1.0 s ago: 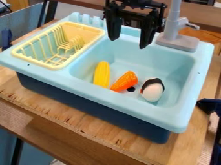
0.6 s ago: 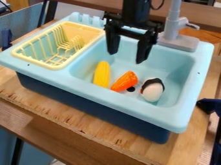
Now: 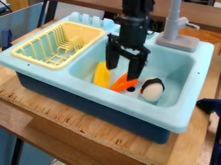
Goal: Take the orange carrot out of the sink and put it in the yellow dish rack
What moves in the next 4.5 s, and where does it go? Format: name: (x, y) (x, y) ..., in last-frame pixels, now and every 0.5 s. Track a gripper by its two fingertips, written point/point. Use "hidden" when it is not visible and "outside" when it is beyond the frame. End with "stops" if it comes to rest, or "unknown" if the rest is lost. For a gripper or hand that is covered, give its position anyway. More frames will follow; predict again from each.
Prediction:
orange toy carrot: (125, 82) (121, 78) (105, 60) (90, 42) (74, 24) (67, 35) (60, 46) (54, 53) (58, 55) (60, 56)
black robot gripper: (112, 68)/(131, 79) (113, 75)/(129, 87) (97, 59)/(115, 68) (81, 43)/(100, 49) (65, 27)/(85, 30) (59, 39)/(78, 40) (52, 50)/(70, 51) (47, 59)/(63, 59) (50, 62)/(68, 61) (57, 41)/(80, 46)

